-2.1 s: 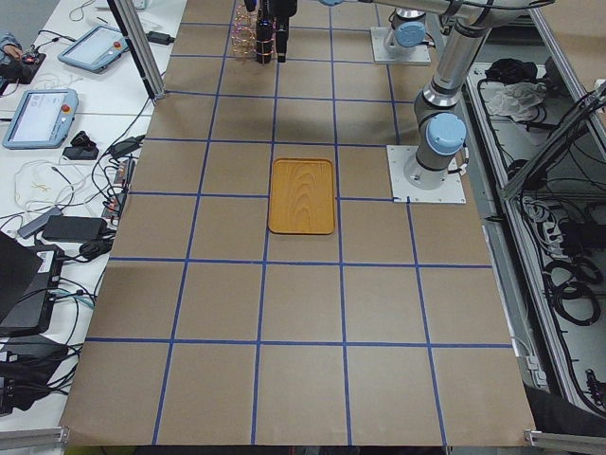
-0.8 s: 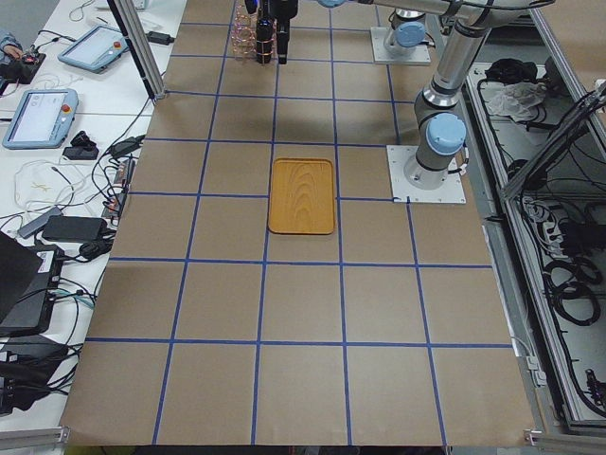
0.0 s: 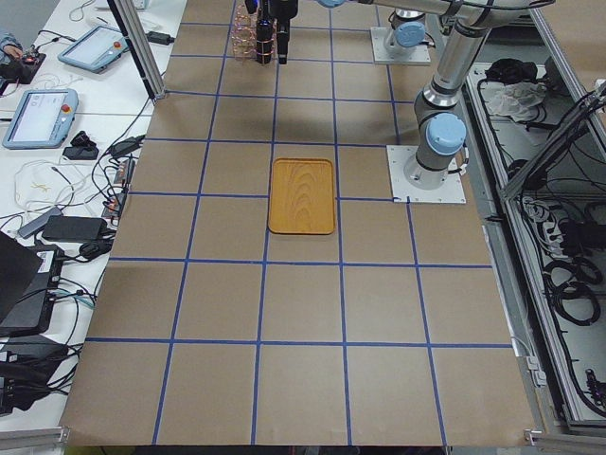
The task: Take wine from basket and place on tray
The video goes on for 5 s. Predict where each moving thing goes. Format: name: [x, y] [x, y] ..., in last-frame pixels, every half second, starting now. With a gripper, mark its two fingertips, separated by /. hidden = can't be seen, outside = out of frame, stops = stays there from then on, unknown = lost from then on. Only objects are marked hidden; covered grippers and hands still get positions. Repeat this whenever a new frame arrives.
dark wine bottle: [266, 24] [266, 24] [266, 20] [265, 14] hidden hidden hidden [294, 8] [295, 29] [296, 58] [300, 71]
robot's right gripper: outside outside outside outside outside outside outside outside outside [302, 29]/[303, 23] [306, 53]/[307, 47]

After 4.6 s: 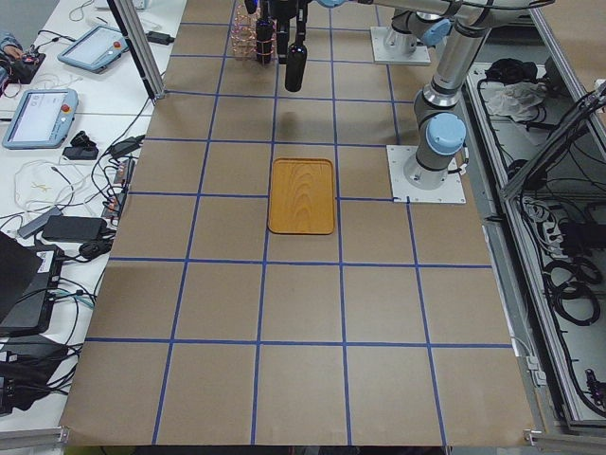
dark wine bottle: [296, 64] [301, 73] [305, 83] [304, 86] [301, 88] [300, 88] stops
robot's left gripper: [283, 63]/[284, 44] [283, 63]/[284, 44] [283, 63]/[284, 44] [284, 62]/[285, 43] [284, 60]/[284, 41] [286, 59]/[286, 41] [295, 55]/[294, 38] [304, 66]/[304, 50] [304, 67]/[304, 54] [304, 65]/[304, 59] [302, 67]/[303, 61]
robot's right gripper: [303, 35]/[304, 30] [307, 56]/[308, 50] [311, 63]/[312, 57] [309, 64]/[310, 57] [299, 49]/[301, 35] [286, 10]/outside outside outside outside outside outside

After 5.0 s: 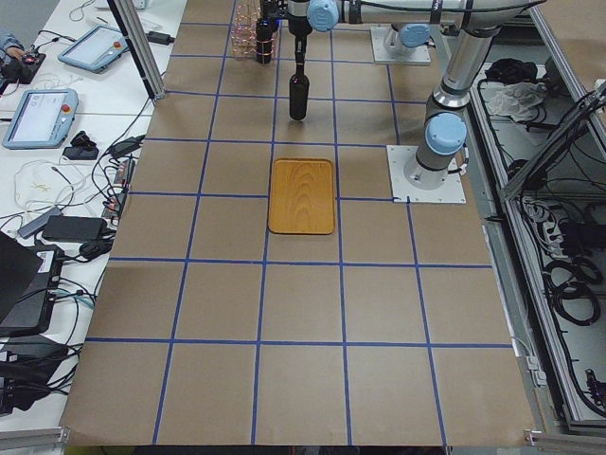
dark wine bottle: [298, 93] [306, 123] [310, 149] [307, 165] [305, 174] stops
robot's left gripper: [302, 68]/[303, 62] [308, 94]/[310, 88] [309, 130]/[311, 123] [307, 149]/[309, 141] [306, 151]/[308, 143] [304, 154]/[309, 136] [285, 128]/[289, 106] [265, 80]/[268, 59] [266, 61]/[268, 42] [280, 51]/[283, 33] [285, 54]/[288, 35]

